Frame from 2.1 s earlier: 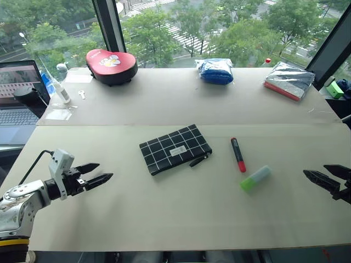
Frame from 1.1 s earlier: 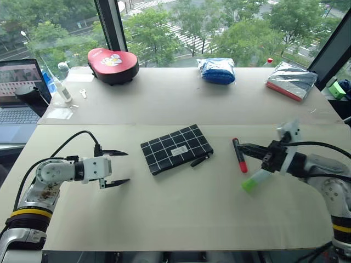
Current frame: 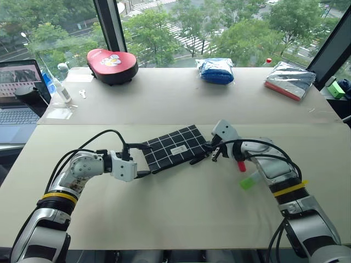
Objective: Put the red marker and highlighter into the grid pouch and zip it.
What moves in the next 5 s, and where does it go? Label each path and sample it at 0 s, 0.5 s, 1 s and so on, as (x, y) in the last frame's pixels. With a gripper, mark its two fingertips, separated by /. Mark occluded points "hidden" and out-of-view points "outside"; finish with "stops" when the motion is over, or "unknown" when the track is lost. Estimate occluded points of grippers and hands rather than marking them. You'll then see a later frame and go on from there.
black grid pouch: (175, 150) (176, 150) (177, 150) (175, 147) (176, 142) (182, 133) (180, 131) (182, 131) (182, 131) (183, 132) (185, 132)
left gripper: (152, 147)/(151, 172) (160, 146)/(159, 170) (163, 146)/(163, 169) (165, 152)/(166, 164) (168, 154)/(169, 156) (176, 142)/(176, 144) (174, 140)/(174, 142) (175, 139)/(175, 141) stops
right gripper: (201, 146)/(205, 144) (201, 146)/(205, 144) (202, 146)/(205, 144) (203, 146)/(210, 141) (206, 147)/(217, 139) (209, 145)/(222, 140) (206, 135)/(219, 130) (203, 131)/(214, 127) (204, 131)/(207, 129) (194, 139)/(196, 137) (176, 146)/(178, 145)

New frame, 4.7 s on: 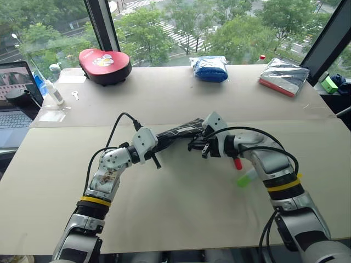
black grid pouch: (183, 132) (186, 132) (188, 131) (190, 131) (193, 130) (192, 130) (191, 129) stops
left gripper: (175, 138)/(175, 140) (175, 136)/(176, 139) (178, 139)/(179, 141) (182, 139)/(182, 141) (185, 139)/(186, 141) (185, 138)/(185, 140) stops
right gripper: (188, 145)/(190, 143) (168, 147)/(171, 146) (192, 149)/(200, 139) (221, 156)/(233, 151) (251, 162)/(266, 164) (253, 173)/(268, 176) (245, 173)/(261, 176) (247, 177)/(256, 177) (261, 172)/(272, 174) (249, 171)/(264, 175) (246, 177)/(261, 181)

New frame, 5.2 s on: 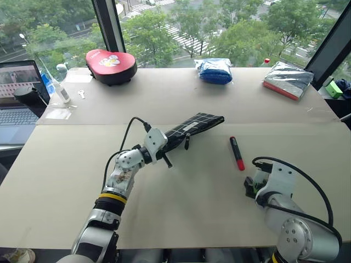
black grid pouch: (190, 129) (189, 128) (189, 134) (189, 136) stops
green highlighter: (260, 178) (269, 173) (237, 144) (232, 141) (228, 140) (231, 140) (229, 140) (228, 141) (215, 138) (202, 133) (194, 134)
left gripper: (183, 137)/(183, 139) (182, 136)/(182, 139) (179, 141)/(179, 144) (179, 144)/(180, 146) (180, 146)/(180, 148) (180, 146)/(181, 148) (180, 145)/(181, 147) stops
right gripper: (246, 180)/(261, 184) (258, 176)/(269, 179) (232, 151)/(243, 142) (232, 149)/(240, 139) (228, 147)/(234, 137) (231, 146)/(238, 137) (229, 147)/(236, 137) (228, 147)/(235, 138) (214, 143)/(220, 133) (199, 137)/(200, 128) (195, 138)/(198, 130)

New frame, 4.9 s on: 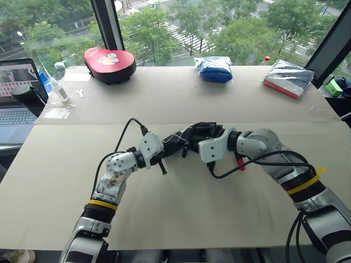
red and black marker: (238, 155) (238, 155) (238, 155) (238, 155) (238, 153) (253, 118) (240, 120) (225, 126) hidden hidden hidden
right gripper: (192, 138)/(194, 129) (207, 141)/(214, 133) (221, 145)/(234, 136) (230, 148)/(245, 140) (232, 151)/(241, 146) (248, 121)/(255, 116) (237, 123)/(242, 118) (224, 130)/(225, 124) (213, 134)/(214, 124) (215, 132)/(215, 114) (216, 129)/(215, 105)

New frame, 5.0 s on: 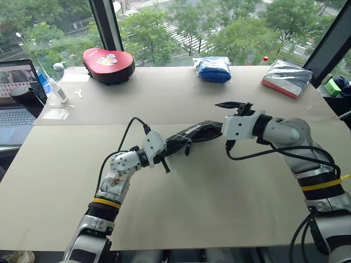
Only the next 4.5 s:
black grid pouch: (195, 135) (195, 135) (197, 136) (196, 136) (197, 136) (199, 137) (198, 137) (197, 145) (203, 157) (203, 163)
left gripper: (185, 141)/(185, 144) (185, 141)/(186, 143) (187, 142)/(187, 144) (187, 142)/(188, 145) (187, 143)/(188, 145) (187, 143)/(188, 146) (187, 143)/(187, 145) (186, 154)/(186, 156) (189, 163)/(189, 169) (186, 162)/(186, 178)
right gripper: (216, 129)/(215, 105) (203, 167)/(209, 153) (188, 159)/(196, 149) (187, 148)/(191, 144) (206, 143)/(209, 141) (236, 138)/(238, 135) (238, 141)/(244, 136) (248, 158)/(256, 152) (254, 168)/(260, 161) (248, 170)/(255, 163)

